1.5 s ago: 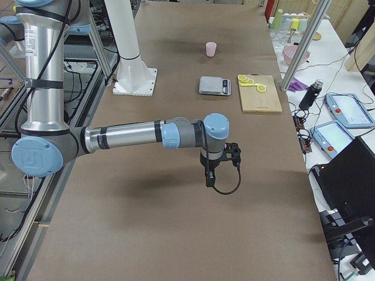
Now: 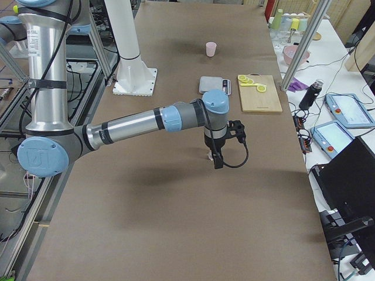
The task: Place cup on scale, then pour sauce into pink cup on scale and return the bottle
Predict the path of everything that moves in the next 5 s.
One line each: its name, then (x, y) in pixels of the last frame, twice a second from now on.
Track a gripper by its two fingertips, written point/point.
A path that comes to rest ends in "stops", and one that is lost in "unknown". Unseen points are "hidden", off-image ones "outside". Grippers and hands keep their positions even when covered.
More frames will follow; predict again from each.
pink cup: (211, 49) (211, 49) (211, 49) (211, 49) (211, 49) (211, 49) (211, 49) (211, 49) (212, 51) (212, 62) (213, 72)
robot's left gripper: outside outside (230, 4)/(226, 9) (223, 21)/(221, 26) (216, 33)/(216, 38) (214, 40)/(213, 44) (211, 45)/(211, 46) (211, 45)/(211, 45) (214, 44)/(214, 44) (214, 52)/(214, 52) (214, 66)/(214, 66)

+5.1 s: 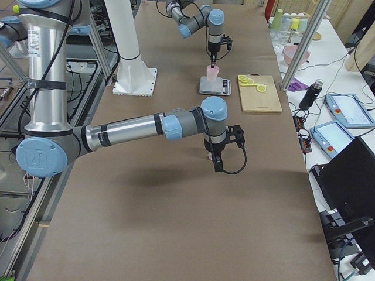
robot's left gripper: (213, 68)/(213, 68) (214, 72)/(214, 72) (214, 73)/(213, 74) (215, 68)/(214, 74) (222, 48)/(220, 56) (232, 16)/(228, 23) outside/(227, 6) outside outside stops
robot's right gripper: (214, 153)/(218, 171) (214, 153)/(218, 171) (214, 153)/(218, 171) (214, 153)/(218, 171) (215, 151)/(219, 168) (217, 146)/(223, 163) (218, 142)/(226, 159) (218, 138)/(226, 155) (209, 139)/(219, 154) (205, 147)/(217, 161) (212, 156)/(226, 167)

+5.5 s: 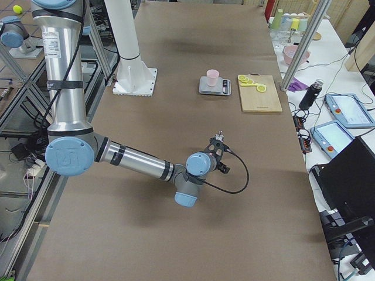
robot's right gripper: (209, 157)/(225, 167) (209, 155)/(225, 163) (210, 152)/(225, 160) (210, 151)/(225, 158) (210, 150)/(225, 156) (209, 149)/(224, 156) (209, 149)/(224, 156) (209, 148)/(224, 154) (209, 147)/(225, 153) (212, 146)/(223, 151) (212, 144)/(222, 148)

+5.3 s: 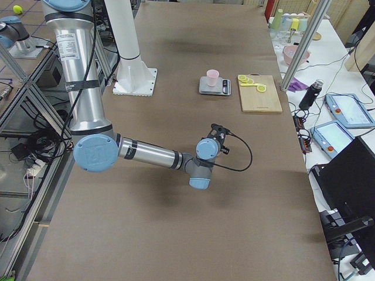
clear glass sauce bottle: (218, 145) hidden hidden hidden (237, 118) (232, 107) (225, 101) (215, 99) (214, 93) (214, 87) (214, 81)
robot's right gripper: (214, 141)/(225, 146) (219, 136)/(230, 141) (228, 133)/(238, 139) (230, 126)/(240, 132) (234, 116)/(244, 121) (228, 105)/(239, 109) (216, 102)/(226, 103) (210, 101)/(220, 100) (206, 97)/(216, 95) (207, 91)/(217, 88) (210, 83)/(221, 80)

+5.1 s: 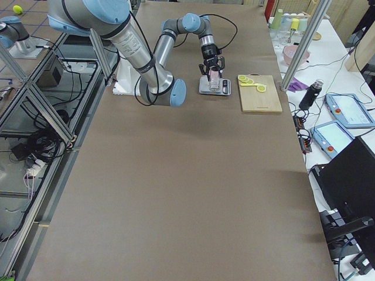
clear glass sauce bottle: (214, 80) (216, 78) (213, 77) (211, 77) (211, 76) (211, 75) (210, 74) (210, 74) (209, 72) stops
robot's right gripper: (211, 82)/(221, 79) (211, 82)/(221, 79) (207, 82)/(218, 79) (207, 81)/(218, 78) (207, 79)/(218, 76) (206, 79)/(217, 76) (205, 78)/(216, 76) (205, 78)/(215, 75) (204, 77)/(215, 74) stops

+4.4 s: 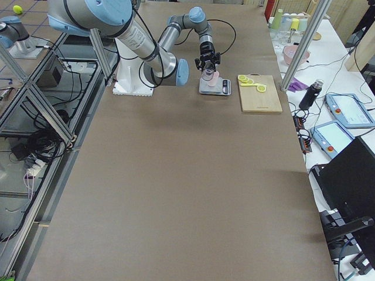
clear glass sauce bottle: (209, 71) (209, 71) (209, 73) (212, 80) (215, 87) (221, 96) (227, 105) (226, 116) (225, 128) hidden hidden
robot's right gripper: (204, 76)/(214, 73) (204, 75)/(214, 72) (205, 76)/(215, 73) (208, 84)/(218, 80) (212, 91)/(221, 88) (219, 96)/(229, 95) (222, 105)/(233, 106) (219, 115)/(230, 118) (218, 134)/(229, 138) (215, 136)/(226, 140) (216, 132)/(227, 136)

